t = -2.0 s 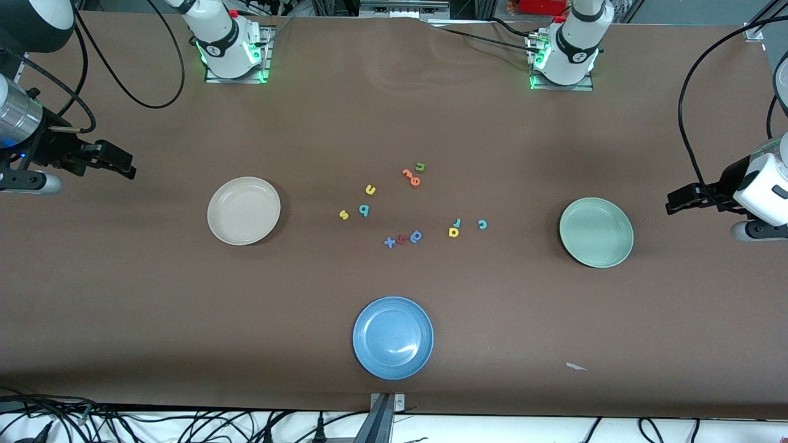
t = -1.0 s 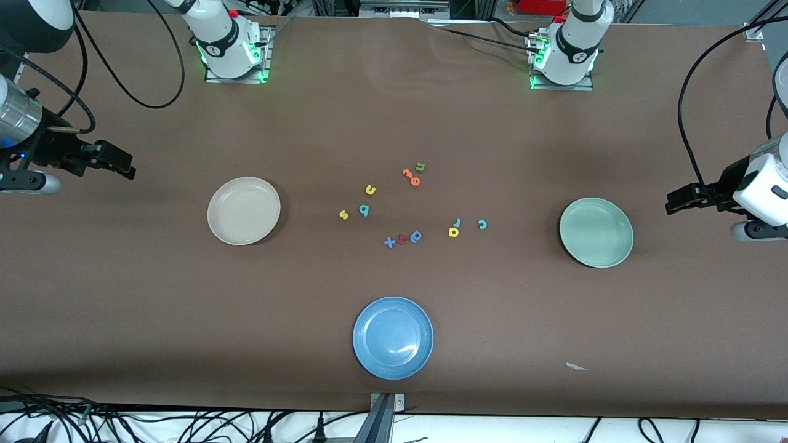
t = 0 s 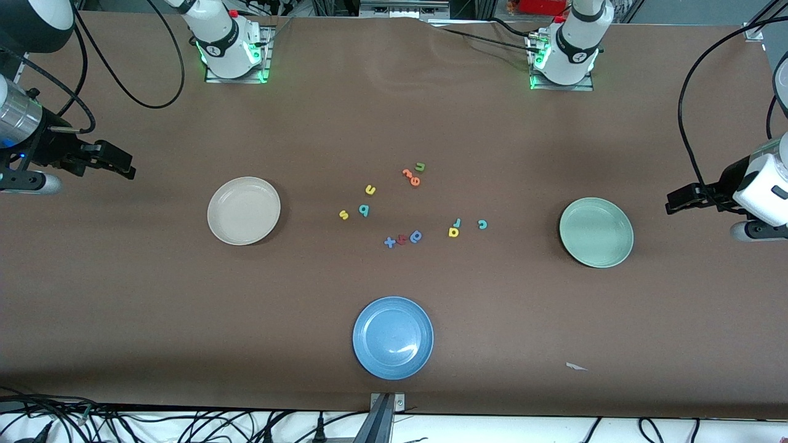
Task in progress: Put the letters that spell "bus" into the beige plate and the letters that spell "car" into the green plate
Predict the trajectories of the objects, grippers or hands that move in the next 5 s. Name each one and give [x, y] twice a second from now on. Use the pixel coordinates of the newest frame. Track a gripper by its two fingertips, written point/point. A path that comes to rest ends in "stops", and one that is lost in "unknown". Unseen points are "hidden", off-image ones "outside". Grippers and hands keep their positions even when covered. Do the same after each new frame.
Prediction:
robot's left gripper: [669, 209]/[715, 206] [669, 209]/[715, 207] [670, 210]/[717, 207] [670, 210]/[717, 207] [670, 210]/[717, 207] [670, 210]/[717, 207] [670, 210]/[717, 208] [668, 211]/[714, 209] [603, 230]/[644, 229] [529, 252]/[565, 247] [492, 250]/[525, 245]
robot's right gripper: [86, 172]/[132, 175] [86, 172]/[132, 175] [86, 172]/[132, 175] [86, 172]/[132, 175] [86, 172]/[132, 175] [86, 172]/[132, 175] [86, 172]/[132, 175] [86, 172]/[132, 175] [86, 173]/[132, 175] [97, 173]/[142, 175] [195, 186]/[236, 188]

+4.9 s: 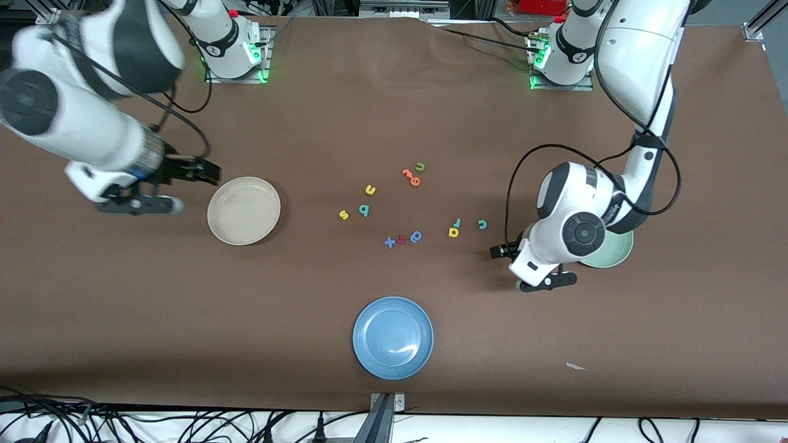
yellow letter s: [343, 214] [343, 214] [343, 214] [343, 214] [343, 214] [343, 214] hidden hidden [318, 214] hidden hidden
robot's left gripper: [499, 253]/[532, 247] [476, 239]/[507, 235] [477, 236]/[502, 229] [475, 237]/[494, 230] [473, 231]/[491, 225] [473, 229]/[489, 224] [474, 229]/[488, 224] [474, 228]/[486, 224] [477, 228]/[484, 225] [514, 234]/[523, 231] [566, 232]/[574, 229]
robot's right gripper: [171, 181]/[213, 181] [236, 196]/[273, 203] [297, 192]/[326, 209] [328, 201]/[344, 213] [332, 201]/[347, 212] [335, 207]/[349, 218] [337, 210]/[350, 220] [340, 213]/[347, 218] [326, 213]/[333, 218] [276, 209]/[285, 212] [244, 198]/[254, 199]

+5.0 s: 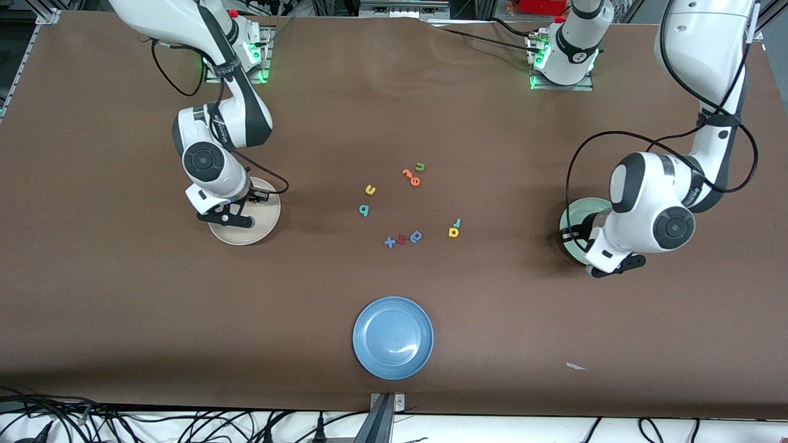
yellow letter u: [369, 190] [369, 190] [369, 190] hidden hidden [369, 190] [356, 193] [345, 196] hidden hidden hidden
robot's left gripper: [563, 232]/[572, 230] [568, 227]/[580, 226] [545, 235]/[576, 230] [493, 237]/[521, 231] [461, 225]/[487, 221] [446, 218]/[467, 216] [448, 223]/[469, 220] stops
robot's right gripper: [244, 199]/[254, 200] [242, 196]/[259, 199] [283, 188]/[315, 199] [351, 187]/[372, 200] [361, 188]/[377, 198] [365, 188]/[376, 195] [364, 189]/[371, 193] [328, 195]/[336, 199] [278, 211]/[287, 214] [257, 212]/[265, 214] [254, 211]/[269, 214]

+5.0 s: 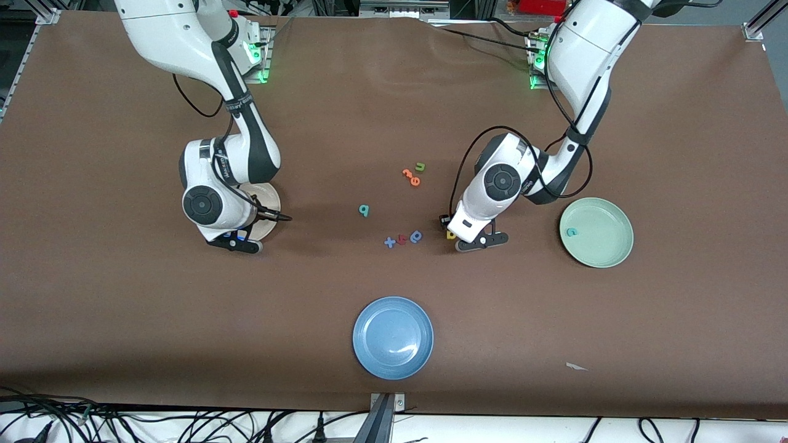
robot's left gripper: [448, 227]/[465, 224] [447, 229]/[467, 225] [444, 225]/[462, 222] [449, 225]/[459, 223] [451, 225]/[457, 224] [470, 233]/[477, 232] [535, 227]/[542, 225] [600, 225]/[606, 225] [591, 227]/[611, 225] [542, 242]/[572, 232] [467, 249]/[496, 238]
robot's right gripper: [253, 211]/[270, 214] [270, 207]/[301, 214] [329, 201]/[352, 209] [349, 205]/[368, 211] [354, 207]/[370, 212] [359, 208]/[368, 210] [343, 210]/[352, 212] [258, 217]/[268, 216] [222, 216]/[232, 215] [222, 216]/[252, 214] [206, 222]/[243, 221]

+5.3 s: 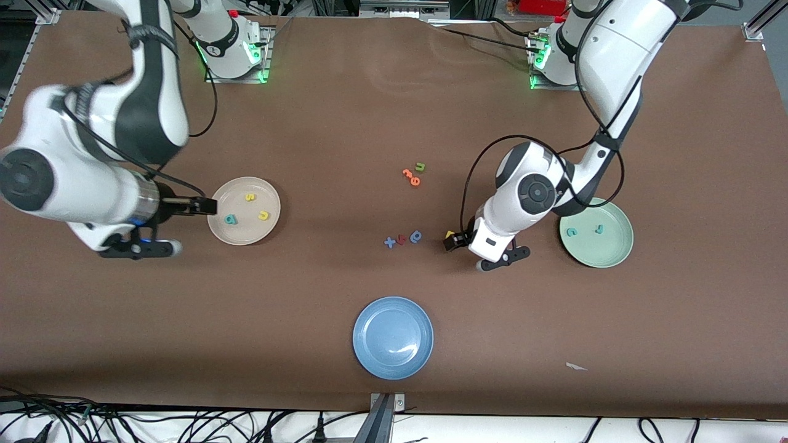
yellow letter a: [451, 235] hidden hidden hidden hidden hidden hidden hidden hidden [582, 213] [582, 213]
robot's left gripper: [450, 247]/[477, 238] [442, 243]/[468, 235] [440, 239]/[462, 233] [443, 238]/[459, 234] [447, 238]/[456, 235] [461, 251]/[471, 248] [519, 244]/[530, 240] [581, 223]/[592, 221] [581, 215]/[592, 214] [592, 224]/[625, 219] [657, 213]/[701, 206]
robot's right gripper: [170, 210]/[212, 210] [137, 204]/[183, 205] [113, 184]/[160, 183] [90, 149]/[136, 150] [86, 150]/[131, 152] [88, 152]/[134, 154] [89, 154]/[134, 155] [92, 155]/[138, 156] stops

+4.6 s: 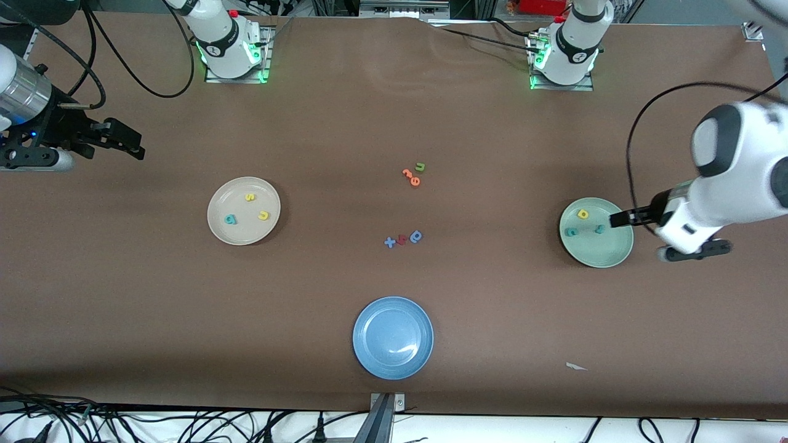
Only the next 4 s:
robot's left gripper: [610, 223]/[646, 217] [668, 210]/[713, 203] [671, 209]/[717, 202] [670, 209]/[716, 201] [683, 200]/[730, 193] [680, 200]/[728, 192] [674, 197]/[724, 189] [667, 196]/[715, 188] [669, 196]/[716, 189]

